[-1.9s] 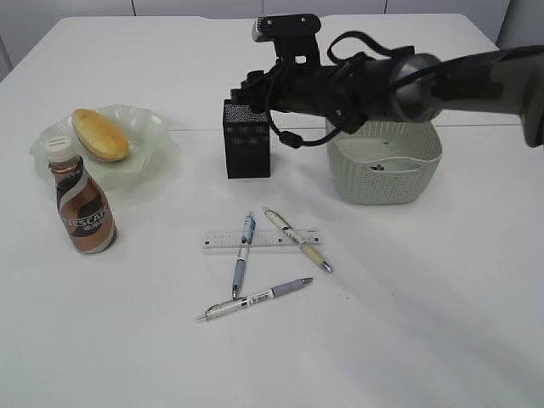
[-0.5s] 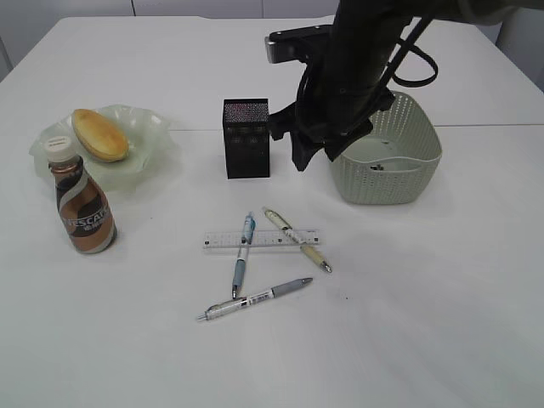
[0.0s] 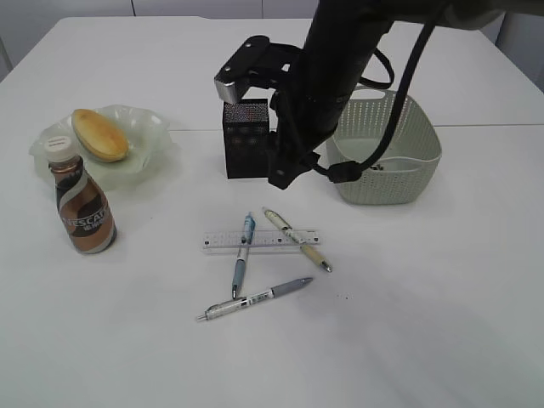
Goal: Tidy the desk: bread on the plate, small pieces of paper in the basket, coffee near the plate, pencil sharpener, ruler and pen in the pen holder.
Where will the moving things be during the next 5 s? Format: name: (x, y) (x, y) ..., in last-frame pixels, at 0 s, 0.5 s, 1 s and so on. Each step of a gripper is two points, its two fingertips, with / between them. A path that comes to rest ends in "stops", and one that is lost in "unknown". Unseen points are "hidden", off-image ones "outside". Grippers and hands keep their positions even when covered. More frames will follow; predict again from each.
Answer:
robot's right gripper: (276, 183)/(286, 161) (250, 212)/(262, 177) (259, 243)/(253, 209) (259, 243)/(255, 211) (262, 223)/(261, 199) (256, 235)/(255, 212) (253, 235)/(252, 212) (260, 236)/(259, 208) (261, 241)/(261, 212) (259, 254)/(260, 226) (259, 255)/(260, 229)

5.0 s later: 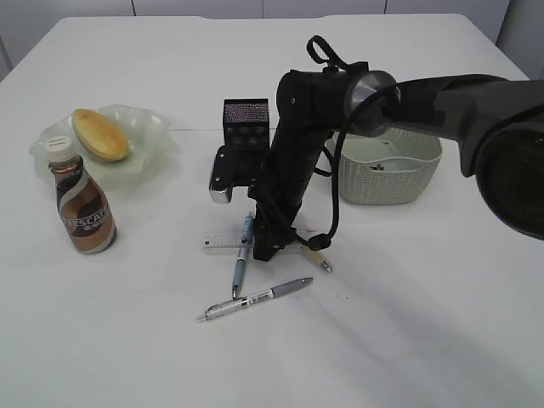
clear plastic ruler: (262, 240) (260, 235) (250, 201) (245, 152) (256, 129) (264, 37) hidden (296, 2) (288, 22) (265, 27) (251, 40)
robot's right gripper: (259, 255)/(260, 229) (261, 252)/(261, 237) (243, 205)/(249, 193) (231, 162)/(246, 157) (250, 132)/(268, 128) (249, 28)/(269, 24) outside outside (276, 18)/(295, 13) (256, 8)/(273, 7) (238, 38)/(254, 34)

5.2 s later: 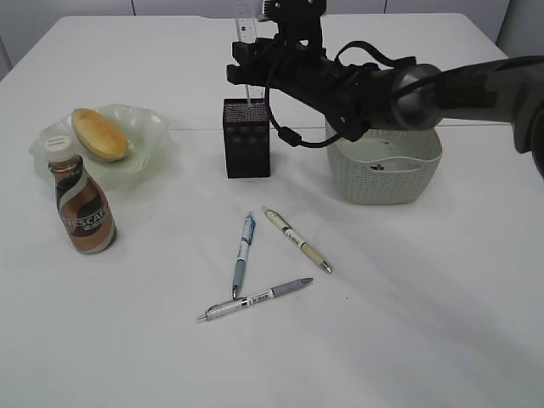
clear plastic ruler: (250, 51) (249, 57) (245, 63) (245, 67) (246, 77) (246, 108) (244, 127) stops
robot's right gripper: (238, 51)/(254, 47) (236, 55)/(252, 52) (234, 67)/(249, 63) (236, 76)/(251, 73) (239, 75)/(255, 71) (242, 84)/(260, 81) (244, 77)/(263, 73) (253, 49)/(273, 45) (265, 117)/(286, 111) (273, 162)/(295, 156) (284, 222)/(304, 213)

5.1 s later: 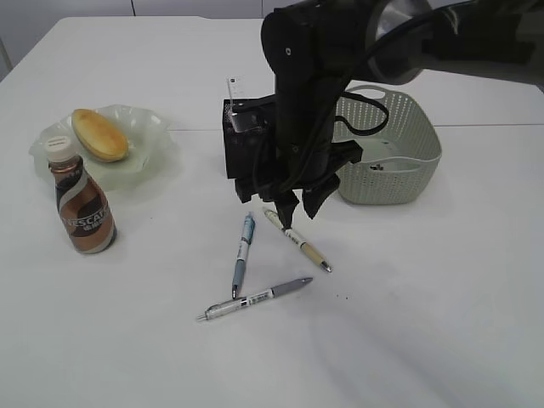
beige pen: (298, 240) (298, 240) (298, 240) (298, 240) (298, 240) (298, 240) (298, 240) (295, 230) (291, 215) (288, 201) (295, 189)
robot's right gripper: (284, 222)/(304, 214) (274, 228)/(296, 214) (277, 218)/(297, 207) (289, 208)/(308, 200) (285, 220)/(302, 213) (282, 222)/(300, 215) (283, 236)/(300, 229) (283, 242)/(294, 237) (296, 241)/(299, 239) (282, 200)/(286, 199) (282, 167)/(286, 166)

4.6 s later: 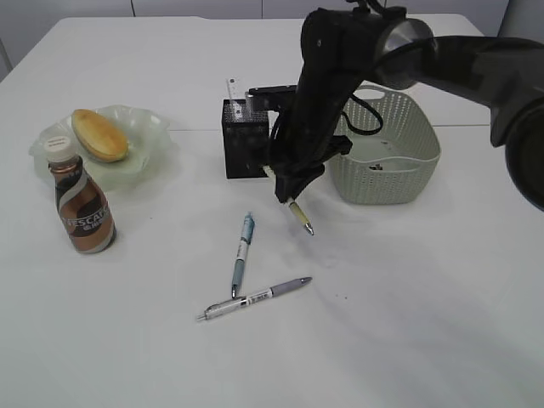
beige pen: (287, 199) (296, 188) (314, 143) (317, 63) (275, 32) (261, 52) (247, 71) (249, 79) (245, 121) (243, 134) (243, 134)
robot's right gripper: (281, 196)/(285, 195) (282, 167)/(286, 166) (309, 146)/(313, 145) (312, 71)/(317, 70) (270, 36)/(274, 34) (247, 52)/(251, 51) (246, 69)/(250, 68) (248, 78)/(252, 77) (244, 86)/(254, 84) (246, 96)/(261, 92) (280, 78)/(298, 76)

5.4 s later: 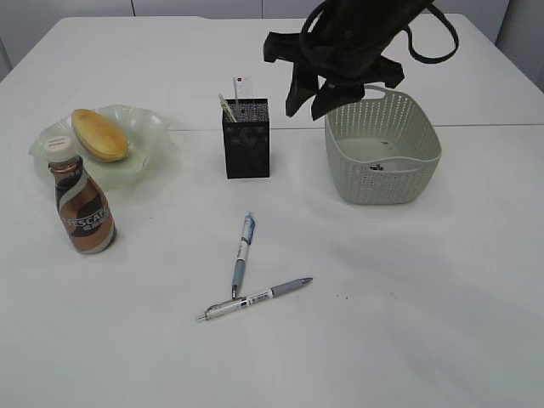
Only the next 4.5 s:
robot's right gripper: (287, 111)/(308, 114) (263, 152)/(292, 156) (239, 190)/(272, 195) (222, 206)/(251, 212) (213, 200)/(240, 204) (219, 226)/(245, 227) (227, 253)/(253, 252) (230, 258)/(255, 257) stops

